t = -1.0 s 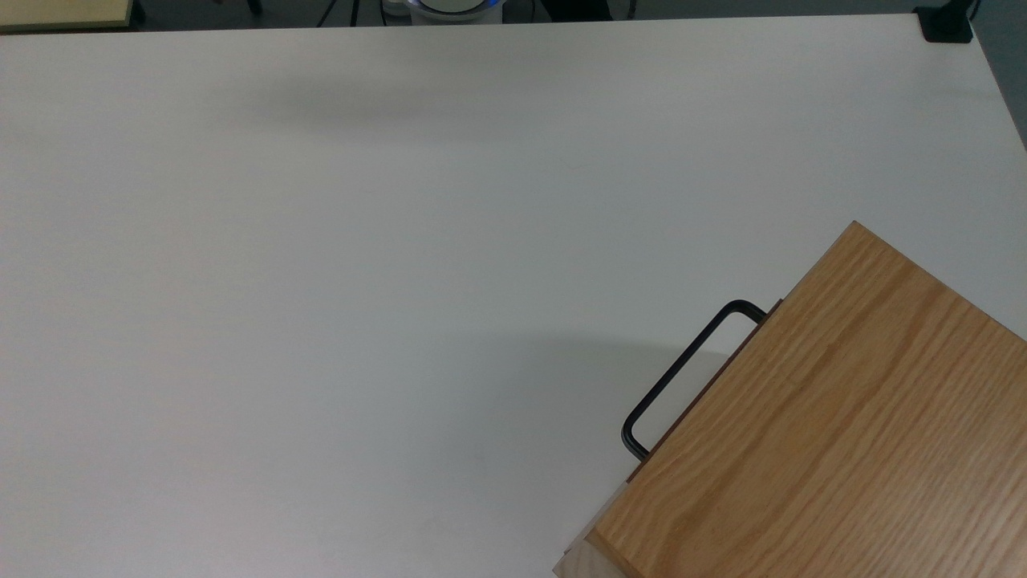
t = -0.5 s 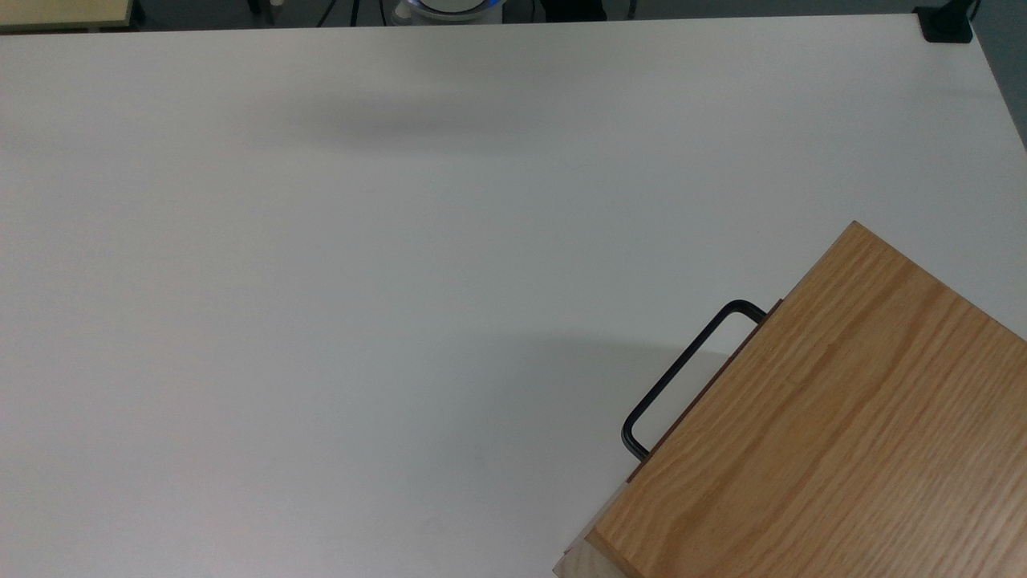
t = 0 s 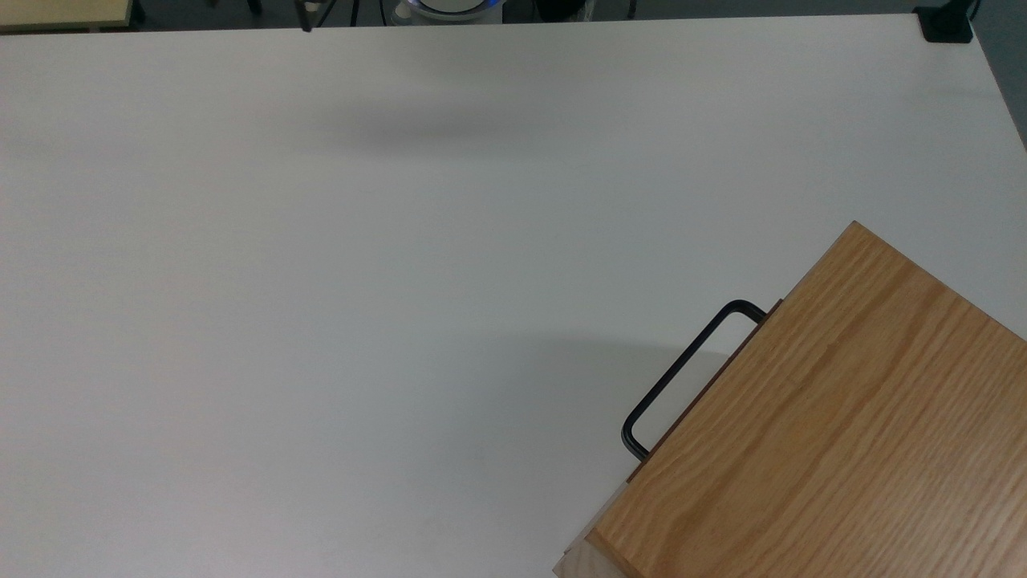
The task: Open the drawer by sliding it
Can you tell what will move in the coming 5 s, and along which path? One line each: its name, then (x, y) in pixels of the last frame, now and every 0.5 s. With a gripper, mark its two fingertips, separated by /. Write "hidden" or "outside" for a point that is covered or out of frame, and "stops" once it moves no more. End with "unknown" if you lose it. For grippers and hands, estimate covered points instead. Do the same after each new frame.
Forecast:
wooden drawer with black handle: (825, 485) (825, 485) (825, 485) (825, 485) (825, 485) (825, 485) (825, 485) (825, 485) (818, 480) (804, 468) (724, 403)
gripper: (226, 4)/(313, 27) (281, 17)/(365, 37) (342, 54)/(414, 75) (409, 131)/(466, 152) (515, 224)/(574, 248) (587, 276)/(654, 297) (621, 322)/(684, 338) (643, 355)/(699, 370) (674, 367)/(695, 371) (664, 360)/(677, 363) (547, 257)/(554, 259)

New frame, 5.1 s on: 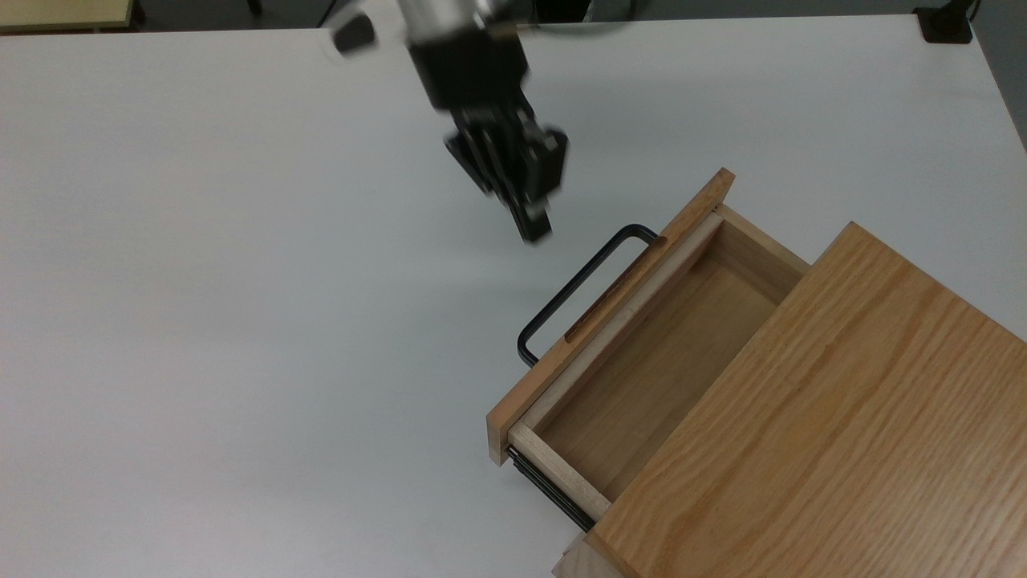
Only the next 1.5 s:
gripper: (538, 239)/(543, 241) (519, 201)/(524, 202) (443, 146)/(476, 153) (321, 95)/(407, 111)

